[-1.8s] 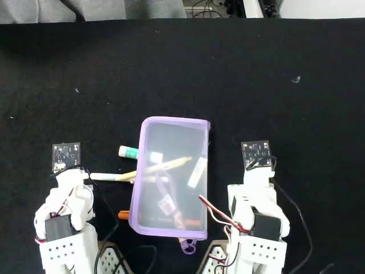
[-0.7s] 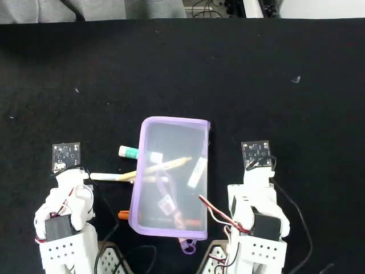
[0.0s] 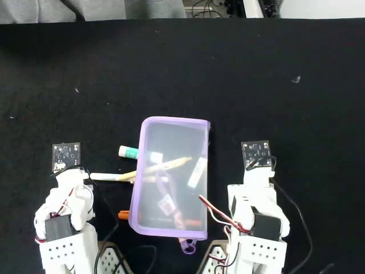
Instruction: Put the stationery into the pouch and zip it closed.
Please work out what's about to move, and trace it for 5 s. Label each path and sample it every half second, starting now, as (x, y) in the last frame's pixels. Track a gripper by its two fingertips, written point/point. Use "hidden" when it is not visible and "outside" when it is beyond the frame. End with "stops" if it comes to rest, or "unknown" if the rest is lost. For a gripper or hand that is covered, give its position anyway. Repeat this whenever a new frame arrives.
translucent purple zip pouch: (171, 178) (171, 178) (171, 178) (171, 178) (171, 178) (171, 178) (171, 178) (171, 178) (171, 178) (171, 178) (174, 170)
right gripper: (246, 174)/(252, 174) (246, 174)/(252, 174) (246, 174)/(252, 174) (247, 173)/(252, 173) (238, 178)/(244, 176) (215, 195)/(221, 187) (192, 211)/(198, 198) (181, 227)/(186, 207) (179, 241)/(181, 215) (178, 245)/(178, 224) (181, 229)/(182, 221)

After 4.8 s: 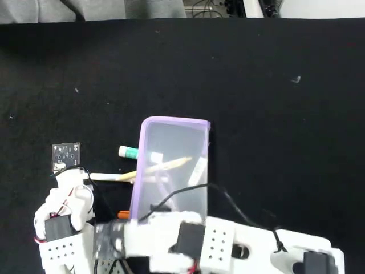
translucent purple zip pouch: (171, 178) (178, 159) (185, 144) (187, 140) (187, 139) (188, 138) (191, 133) (193, 133) (193, 131) (196, 124) (201, 117)
green and white glue stick: (141, 154) (142, 148) (143, 143) (143, 142) (143, 142) (143, 142) (143, 139) (143, 139) (143, 138) (144, 136) (144, 134)
right gripper: (179, 237)/(179, 229) (185, 215)/(186, 209) (190, 197)/(192, 191) (192, 193)/(196, 188) (187, 205)/(188, 199) (187, 204)/(187, 198) (186, 195)/(189, 189) (189, 192)/(190, 186) (188, 189)/(190, 184) (190, 184)/(192, 178) (194, 182)/(196, 176)

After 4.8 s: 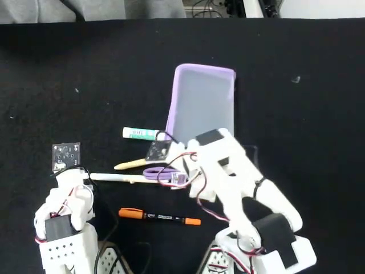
translucent purple zip pouch: (201, 117) (201, 117) (202, 118) (202, 116) (199, 105) (197, 87) (222, 83) (247, 80) (265, 78) (274, 80) (283, 82)
right gripper: (194, 180)/(196, 175) (193, 183)/(195, 178) (192, 186)/(195, 180) (190, 172)/(193, 167) (182, 122)/(186, 117) (187, 66)/(193, 62) (238, 45)/(245, 43) (290, 25)/(296, 24) (310, 12)/(317, 12) (285, 11)/(292, 10) (260, 9)/(267, 9)

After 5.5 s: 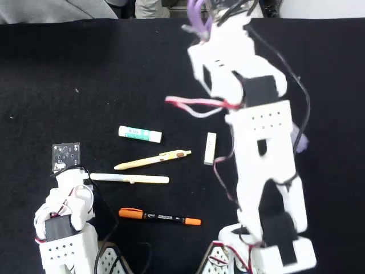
translucent purple zip pouch: (264, 104) (248, 109) (221, 99) (203, 77) (206, 71) (211, 80) (209, 106) (212, 132) (213, 150) (216, 151) (223, 148)
white rectangular eraser: (210, 149) (210, 149) (205, 149) (202, 149) (202, 149) (202, 149) (202, 149) hidden hidden hidden (202, 149)
right gripper: (201, 40)/(208, 37) (194, 27)/(202, 25) (187, 11)/(196, 9) outside outside (250, 14)/(258, 14) (227, 60)/(235, 59) (210, 106)/(217, 103) (201, 137)/(208, 133) (218, 138)/(225, 135) (253, 129)/(261, 129)

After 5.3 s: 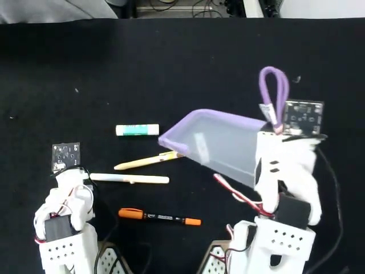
translucent purple zip pouch: (225, 147) (236, 144) (227, 143) (220, 140) (224, 124) (236, 97) (231, 97) (227, 106) stops
left gripper: (77, 176)/(83, 176) (77, 176)/(83, 176) (77, 176)/(83, 176) (77, 176)/(83, 176) (77, 176)/(83, 176) (77, 176)/(83, 176) (77, 176)/(83, 176) (77, 176)/(83, 176) (79, 172)/(84, 172) (113, 156)/(117, 158) (169, 143)/(178, 151)
right gripper: (273, 127)/(280, 128) (303, 131)/(310, 134) (270, 122)/(278, 123) (249, 108)/(257, 107) (270, 66)/(278, 66) (283, 17)/(291, 18) (269, 15)/(277, 16) (258, 23)/(266, 23) (257, 26)/(265, 26) (254, 31)/(262, 31) (254, 31)/(262, 31)

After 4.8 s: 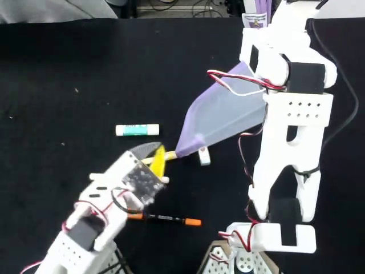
translucent purple zip pouch: (227, 108) (227, 108) (226, 108) (226, 106) (227, 98) (221, 87) (210, 89) (200, 96) (192, 99) (188, 102) (188, 103)
left gripper: (161, 143)/(164, 145) (181, 143)/(200, 161) (202, 145)/(216, 162) (218, 143)/(228, 158) (215, 122)/(224, 135) (200, 93)/(209, 104) (177, 97)/(188, 108) (161, 115)/(175, 126) (152, 125)/(167, 133) (145, 133)/(161, 141) (143, 136)/(159, 145)
right gripper: (254, 31)/(262, 31) (254, 31)/(262, 31) (253, 32)/(261, 32) (252, 33)/(260, 33) (252, 37)/(260, 37) (254, 48)/(262, 48) (236, 64)/(244, 64) (214, 79)/(221, 78) (196, 92)/(204, 90) (187, 99)/(195, 97) (189, 98)/(197, 95)

